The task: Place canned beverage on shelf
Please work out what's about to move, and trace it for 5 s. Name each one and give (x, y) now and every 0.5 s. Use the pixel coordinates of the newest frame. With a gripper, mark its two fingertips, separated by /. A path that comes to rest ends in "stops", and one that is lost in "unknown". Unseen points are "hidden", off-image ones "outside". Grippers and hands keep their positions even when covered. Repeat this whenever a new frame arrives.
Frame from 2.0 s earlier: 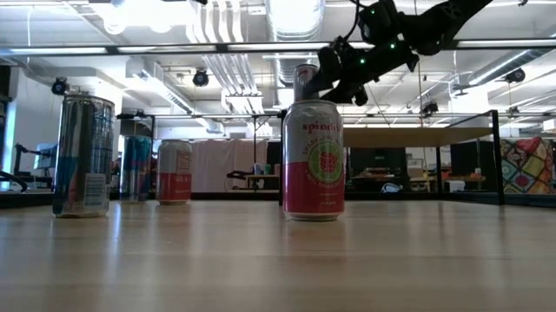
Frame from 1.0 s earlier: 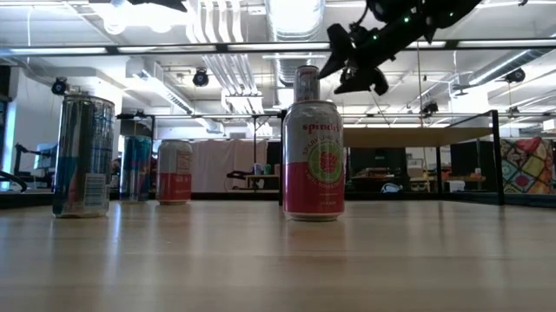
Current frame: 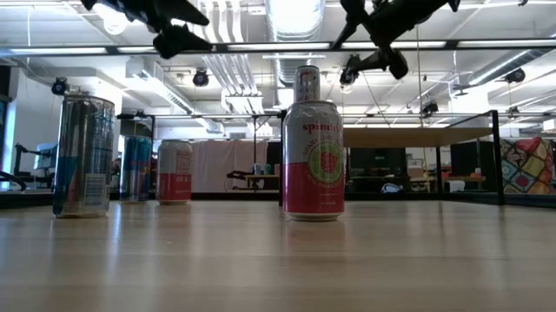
slim silver can: hidden hidden hidden hidden hidden hidden hidden hidden (367, 12) (347, 15) (331, 19)
robot's left gripper: (210, 48)/(207, 26) (214, 82)/(208, 64) (246, 57)/(238, 27) outside (282, 34)/outside outside outside outside outside outside (330, 34)/outside
robot's right gripper: (331, 52)/(347, 71) (359, 44)/(387, 60) outside outside outside outside outside outside outside outside outside

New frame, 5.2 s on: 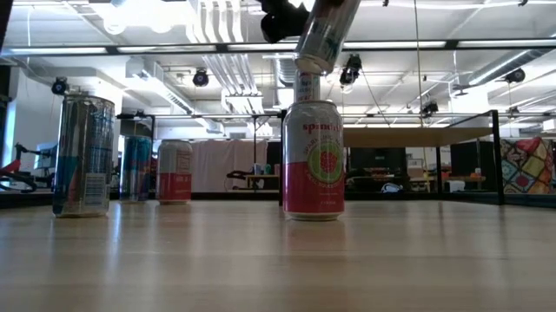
slim silver can: (329, 21) (332, 32) (305, 53) (304, 66) (305, 76) (305, 84) (306, 87) stops
robot's left gripper: (331, 31)/(339, 3) (331, 38)/(338, 19) (305, 58)/(308, 43) (304, 74)/(307, 63) (314, 77)/(316, 67) (305, 88)/(307, 78) (307, 94)/(309, 84) (307, 96)/(310, 82) (304, 86)/(307, 69) (284, 90)/(288, 76) (280, 102)/(284, 87)
robot's right gripper: outside outside/(354, 2) outside outside outside outside outside outside outside stops

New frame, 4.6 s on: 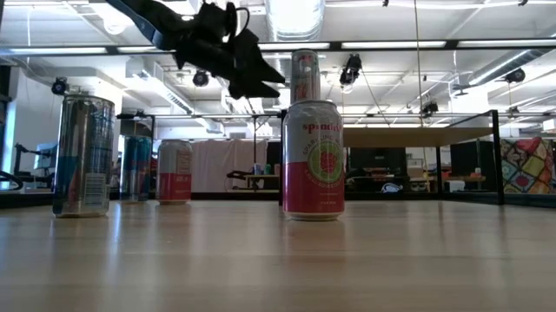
robot's left gripper: (278, 95)/(283, 82) (281, 103)/(285, 88) (283, 101)/(284, 99) (293, 107)/(293, 107) (292, 107)/(293, 107) (264, 72)/(264, 72) (202, 12)/(202, 11) outside outside outside (187, 12)/(187, 11)
robot's right gripper: outside outside outside outside outside outside outside outside (303, 28)/(321, 62) (317, 79)/(315, 98) (316, 92)/(309, 119)

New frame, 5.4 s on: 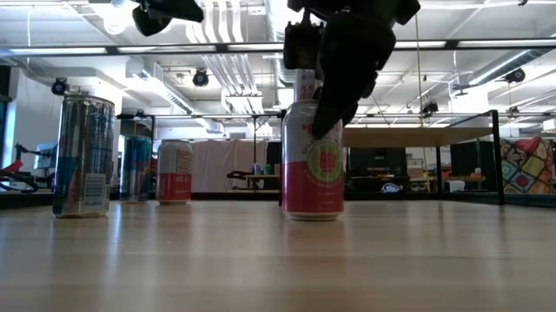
pink and white Spindrift can: (313, 160) (312, 143) (353, 80) (359, 85) (348, 104) (340, 108) stops
robot's left gripper: (201, 20)/(201, 19) (193, 36)/(193, 36) (202, 44)/(202, 44) (213, 64)/(213, 64) (222, 66)/(222, 66) (221, 68)/(221, 68) (221, 68)/(221, 68) (222, 72)/(222, 72) (198, 93)/(198, 93) (188, 106)/(188, 106) (179, 132)/(186, 122)
robot's right gripper: (322, 124)/(317, 142) (305, 108)/(314, 126) (364, 44)/(380, 62) (356, 61)/(373, 69) (341, 94)/(355, 100) (334, 103)/(342, 109) (333, 102)/(340, 110) (333, 101)/(341, 110) (338, 76)/(348, 86) (340, 48)/(355, 60) (336, 43)/(350, 56)

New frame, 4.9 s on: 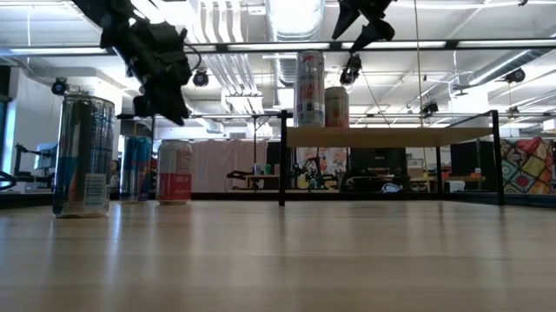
pink and white Spindrift can: (174, 172) (173, 171) (173, 181) (161, 187) (141, 188) (142, 181) (171, 162) (200, 144) (238, 111) (269, 87) (281, 77)
robot's left gripper: (181, 125)/(185, 119) (175, 150)/(187, 137) (175, 140)/(184, 134) (178, 150)/(184, 141) (149, 158)/(143, 149) (127, 187)/(100, 180) (153, 179)/(135, 180) (201, 143)/(185, 144) (237, 117)/(215, 119) (278, 80)/(255, 72) (285, 72)/(263, 55)
robot's right gripper: (336, 42)/(350, 54) (336, 48)/(351, 61) (336, 48)/(351, 60) (335, 45)/(351, 57) (336, 22)/(353, 35) (335, 19)/(352, 33) (336, 19)/(354, 33) (341, 8)/(361, 27) (341, 24)/(369, 50) (325, 17)/(345, 64) outside/(339, 62)

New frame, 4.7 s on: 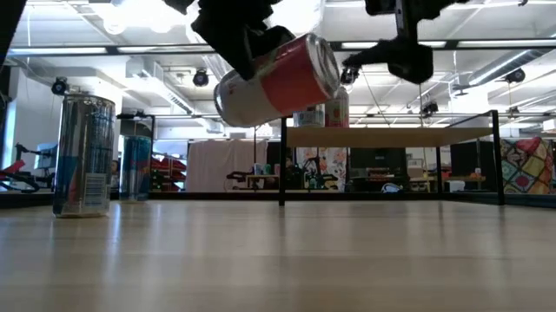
pink and white Spindrift can: (277, 81) (284, 74) (291, 66) (298, 39) (304, 0) hidden hidden hidden hidden hidden (263, 61)
robot's left gripper: (273, 89)/(250, 76) (288, 71)/(266, 55) (288, 72)/(267, 57) (283, 67)/(266, 34) (267, 2)/outside outside outside outside outside outside (272, 85)/(270, 63)
robot's right gripper: outside/(347, 57) outside/(329, 73) (309, 13)/(327, 79) (312, 11)/(326, 69) outside/(333, 1) outside outside outside outside outside outside/(345, 16)

